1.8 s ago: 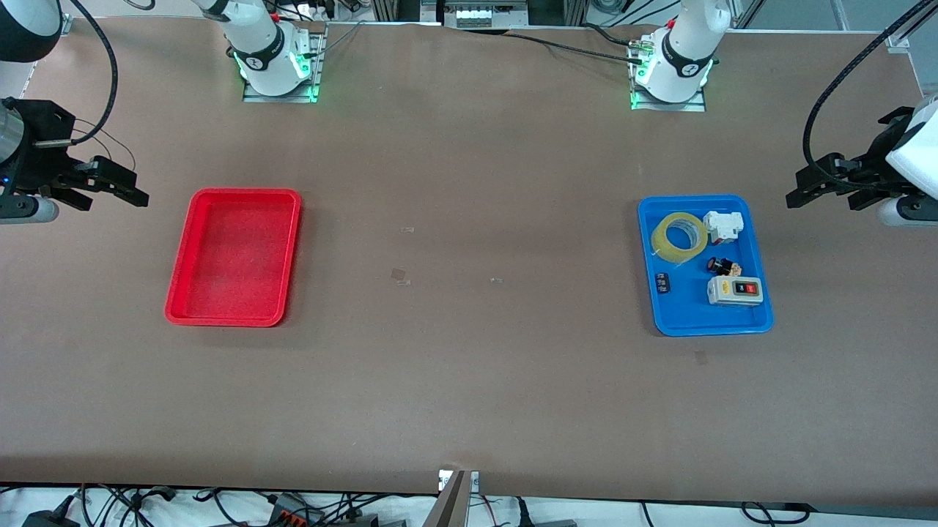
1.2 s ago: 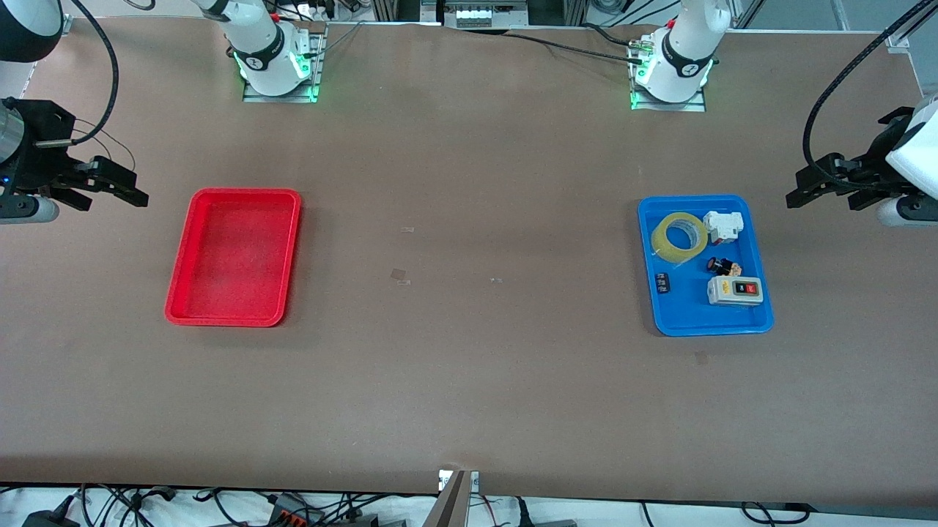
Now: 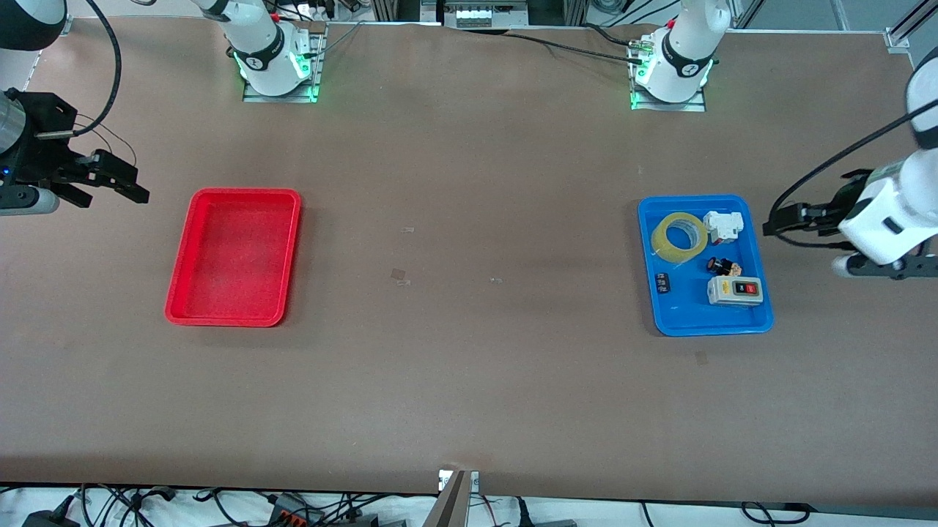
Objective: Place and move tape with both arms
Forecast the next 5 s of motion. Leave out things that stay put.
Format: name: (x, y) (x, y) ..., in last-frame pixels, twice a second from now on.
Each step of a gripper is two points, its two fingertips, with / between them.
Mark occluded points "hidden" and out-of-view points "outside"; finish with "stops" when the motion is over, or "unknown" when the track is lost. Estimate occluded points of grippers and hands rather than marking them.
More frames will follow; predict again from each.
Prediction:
yellow tape roll: (679, 237) (679, 237) (679, 237) (679, 237) (678, 238) (676, 240) (660, 241) (579, 240) (498, 238) (432, 237) (432, 237)
robot's left gripper: (773, 227)/(828, 228) (732, 246)/(777, 246) (703, 232)/(743, 232) (689, 237)/(725, 235) (689, 237)/(707, 235) (700, 237)/(708, 236) (680, 239)/(688, 238) (554, 242)/(561, 239) (463, 221)/(469, 218) (442, 230)/(458, 222) (475, 237)/(511, 217)
robot's right gripper: (81, 198)/(138, 195) (81, 198)/(138, 195) (81, 198)/(139, 196) (85, 201)/(141, 198) (85, 201)/(141, 198) (86, 202)/(142, 199) (87, 201)/(143, 199) (85, 198)/(141, 196) (90, 195)/(145, 193) (103, 209)/(156, 207) (115, 210)/(168, 206)

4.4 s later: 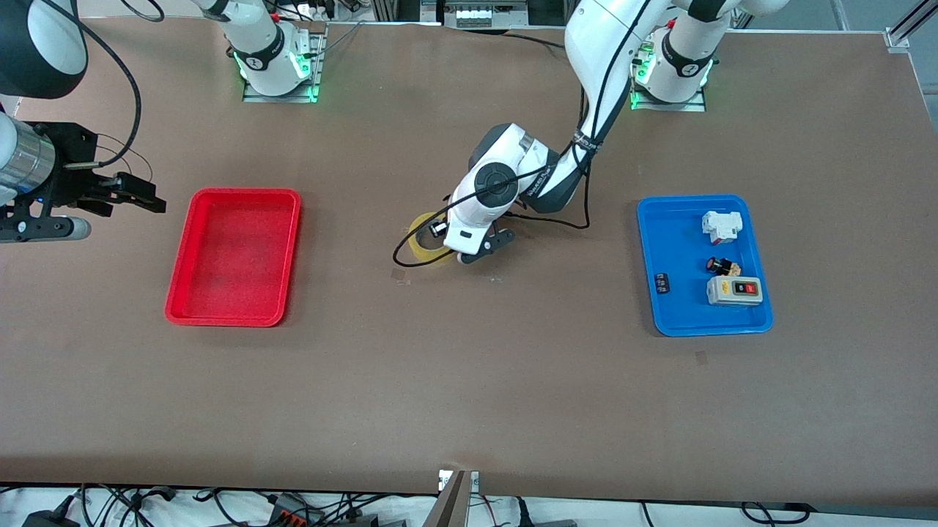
yellow tape roll: (432, 237) (432, 237) (432, 237) (432, 237) (432, 237) (432, 237) (430, 241) (357, 261) (259, 255) (236, 251) (237, 250)
robot's left gripper: (444, 227)/(455, 222) (459, 237)/(494, 218) (562, 235)/(603, 216) (680, 212)/(724, 204) (753, 197)/(803, 195) (799, 193)/(859, 196) (817, 185)/(878, 189) (813, 174)/(874, 181) (808, 170)/(870, 178) (803, 172)/(864, 176) (799, 183)/(857, 185)
robot's right gripper: (102, 207)/(155, 205) (109, 209)/(162, 207) (208, 235)/(255, 225) (333, 254)/(375, 247) (385, 245)/(425, 242) (392, 241)/(430, 237) (403, 242)/(416, 241) (345, 258)/(355, 259) (212, 251)/(222, 252) (197, 245)/(206, 246) (207, 245)/(216, 246)

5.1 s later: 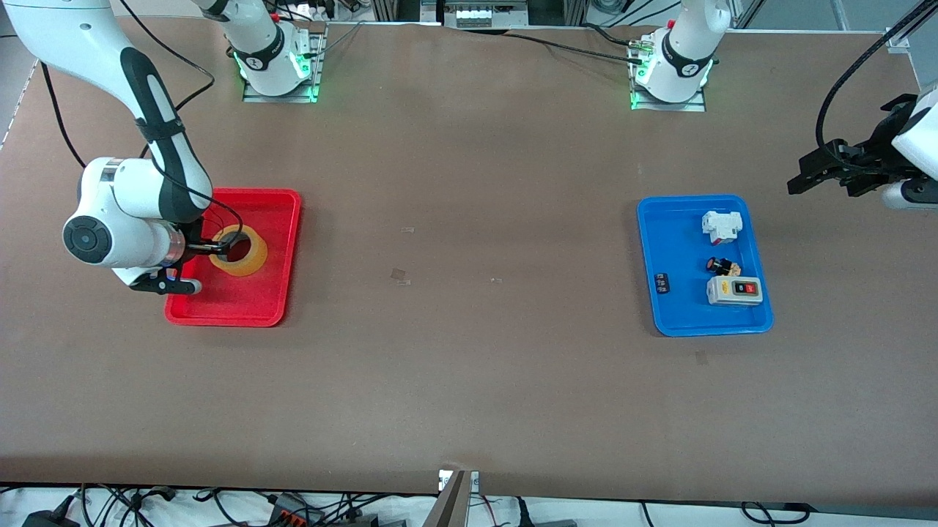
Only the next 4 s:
robot's right gripper: (204, 246)/(219, 247) (131, 251)/(180, 254) (80, 246)/(137, 249) (65, 261)/(124, 263) (79, 228)/(136, 227) (87, 207)/(142, 206) (82, 204)/(137, 203) (79, 203)/(135, 202) (80, 196)/(135, 196)

